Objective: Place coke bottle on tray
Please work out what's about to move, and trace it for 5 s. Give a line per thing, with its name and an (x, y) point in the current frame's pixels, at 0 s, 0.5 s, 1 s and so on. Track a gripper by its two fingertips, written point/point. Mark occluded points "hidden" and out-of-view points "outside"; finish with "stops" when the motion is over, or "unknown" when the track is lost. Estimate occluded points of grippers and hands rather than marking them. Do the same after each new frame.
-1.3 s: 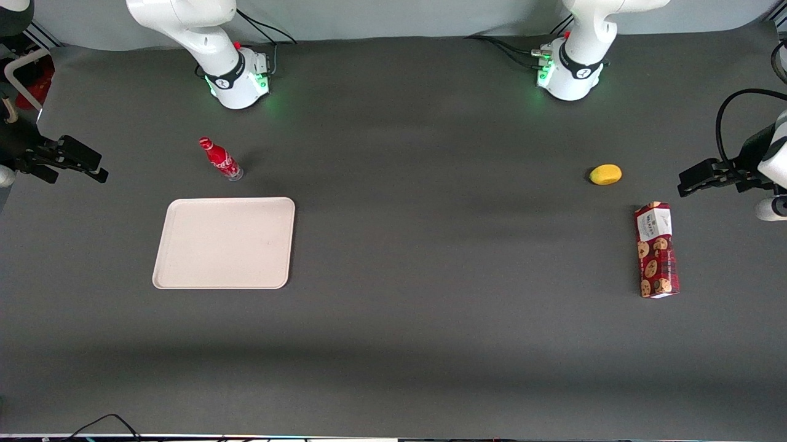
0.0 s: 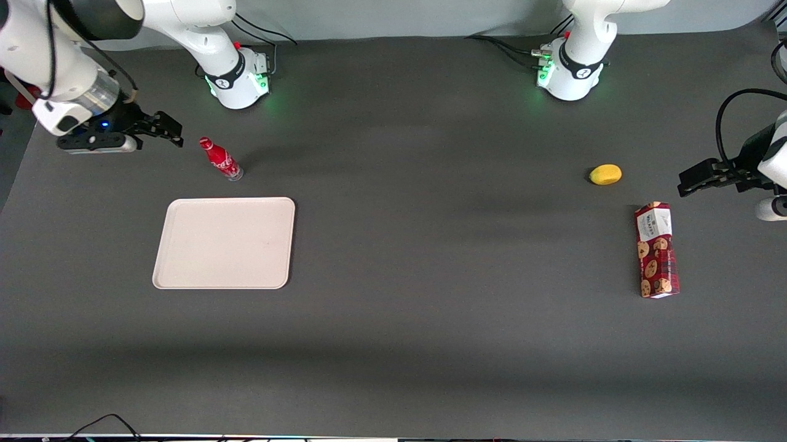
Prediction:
red coke bottle: (221, 160) (221, 160) (221, 160) (221, 160) (221, 160) (221, 160) (213, 158) (197, 155) (173, 161) (127, 190) (135, 211)
gripper: (143, 147)/(180, 145) (176, 152)/(209, 150) (184, 152)/(216, 151) (189, 152)/(221, 151) (195, 152)/(221, 151) (204, 153)/(219, 152) (206, 153)/(218, 152) (192, 148)/(205, 147) (146, 134)/(161, 132) (92, 176)/(109, 172) (111, 225)/(126, 221)

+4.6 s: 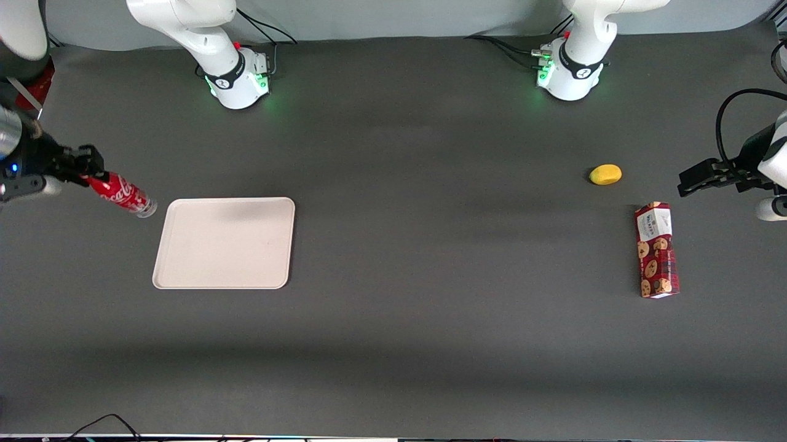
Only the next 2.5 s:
red coke bottle: (122, 194) (137, 214) (151, 234) (161, 247) stops
gripper: (90, 183)/(107, 179) (115, 230)/(130, 226) (132, 244)/(146, 240) (139, 244)/(152, 241) (129, 246)/(158, 240) (68, 239)/(112, 231)

